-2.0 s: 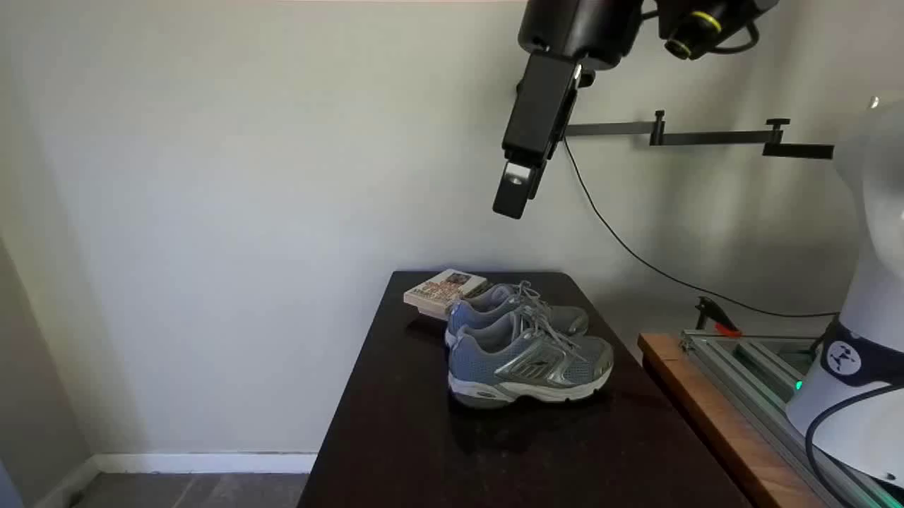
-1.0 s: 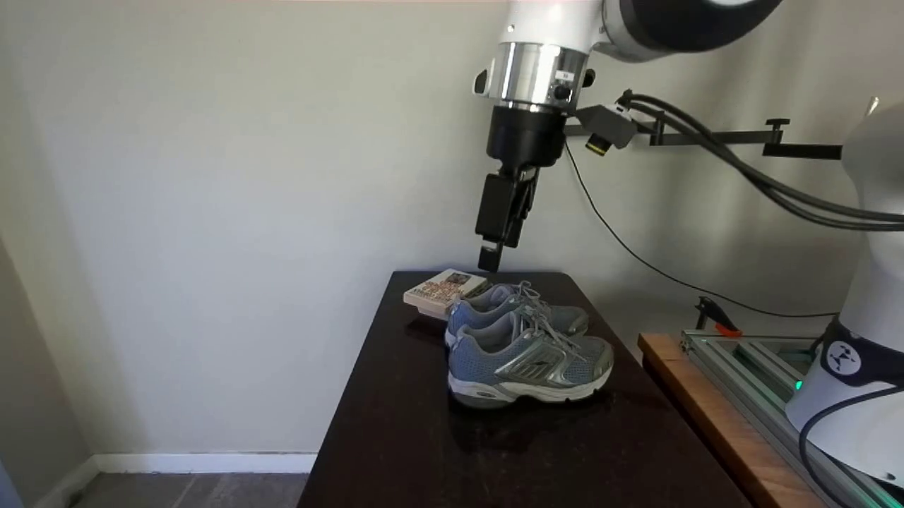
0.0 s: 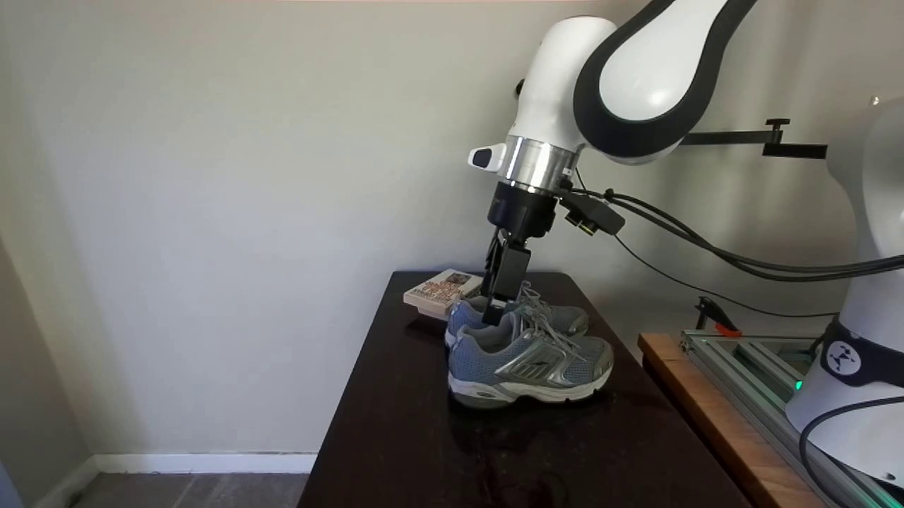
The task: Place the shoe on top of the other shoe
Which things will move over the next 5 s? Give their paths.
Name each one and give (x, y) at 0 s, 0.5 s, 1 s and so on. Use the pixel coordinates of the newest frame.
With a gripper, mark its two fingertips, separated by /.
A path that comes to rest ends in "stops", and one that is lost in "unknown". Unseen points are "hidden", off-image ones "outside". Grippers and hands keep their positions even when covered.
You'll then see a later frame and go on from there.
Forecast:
blue and gray sneaker: (528, 361) (528, 361) (527, 363) (526, 364) (525, 364) (529, 372) (523, 365) (503, 335) (494, 316) (499, 317) (510, 309)
gripper: (486, 298)/(489, 323) (491, 304)/(492, 333) (480, 306)/(478, 337) (480, 318)/(477, 351) (478, 329)/(475, 349) (480, 338)/(479, 342) (481, 322)/(480, 324) (464, 283)/(463, 285) (459, 266)/(459, 268) (462, 273)/(463, 276) (478, 263)/(478, 265)

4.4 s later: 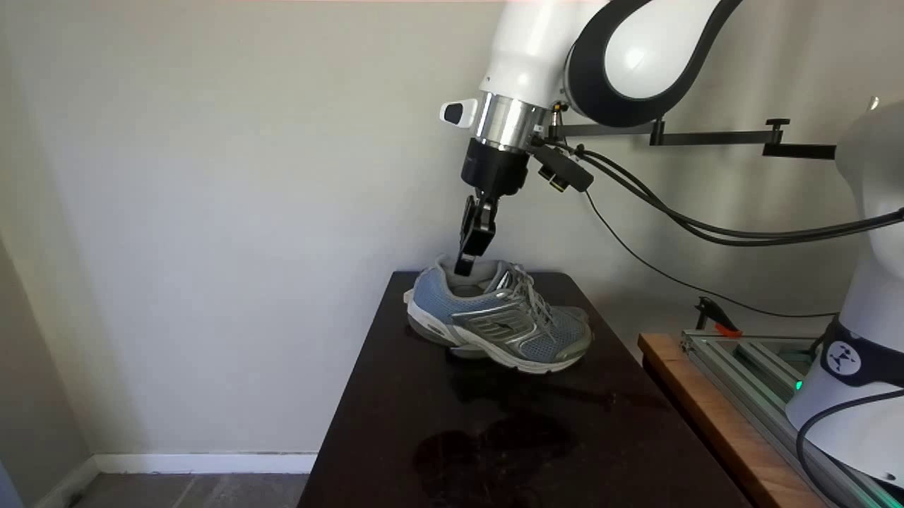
blue and gray sneaker: (497, 319) (508, 310) (518, 302) (531, 295) (547, 291) (547, 287) (547, 284) (545, 280) (538, 277) (531, 273) (525, 270)
gripper: (461, 271)/(461, 274) (474, 266)/(475, 268) (481, 253)/(481, 255) (501, 252)/(501, 254) (512, 248)/(513, 249) (516, 247)/(517, 249) (524, 242)/(525, 243) (517, 240)/(518, 241) (509, 235)/(511, 236) (501, 237)/(502, 238) (493, 240)/(494, 241)

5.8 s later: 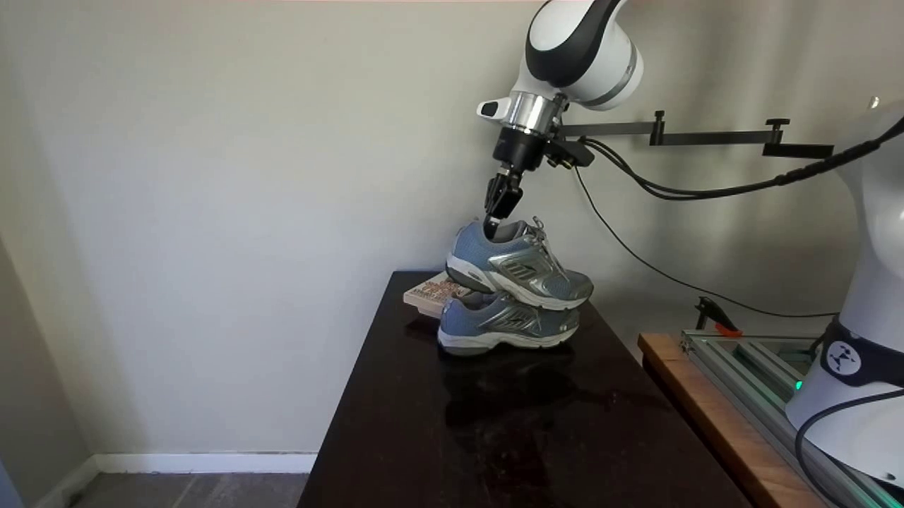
gripper: (486, 236)/(487, 237) (490, 237)/(491, 238) (488, 238)/(489, 239) (483, 239)/(484, 240) (475, 246)/(476, 247) (470, 241)/(475, 247) (469, 233)/(477, 243) (472, 225)/(479, 237) (473, 207)/(481, 215) (492, 196)/(497, 198) (512, 177)/(510, 182)

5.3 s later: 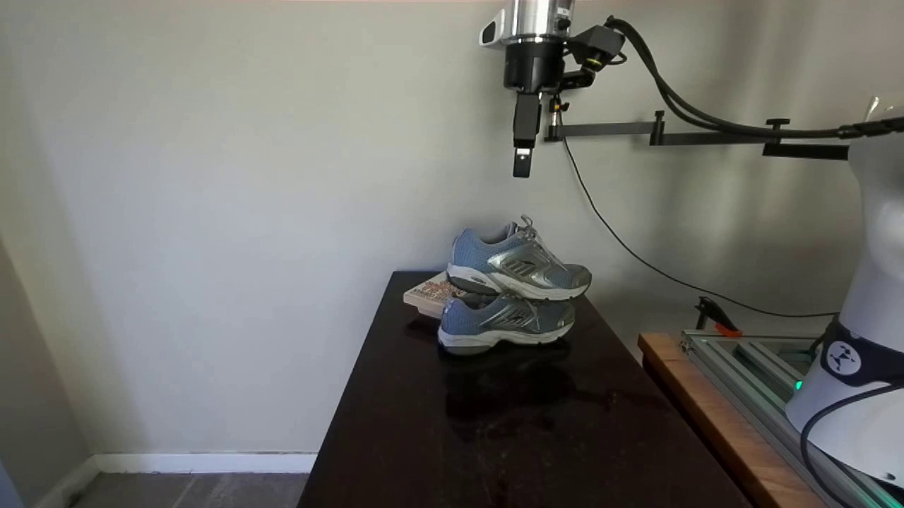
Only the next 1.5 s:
gripper: (523, 170)/(520, 177) (538, 155)/(531, 163) (549, 153)/(536, 160) (550, 152)/(536, 159)

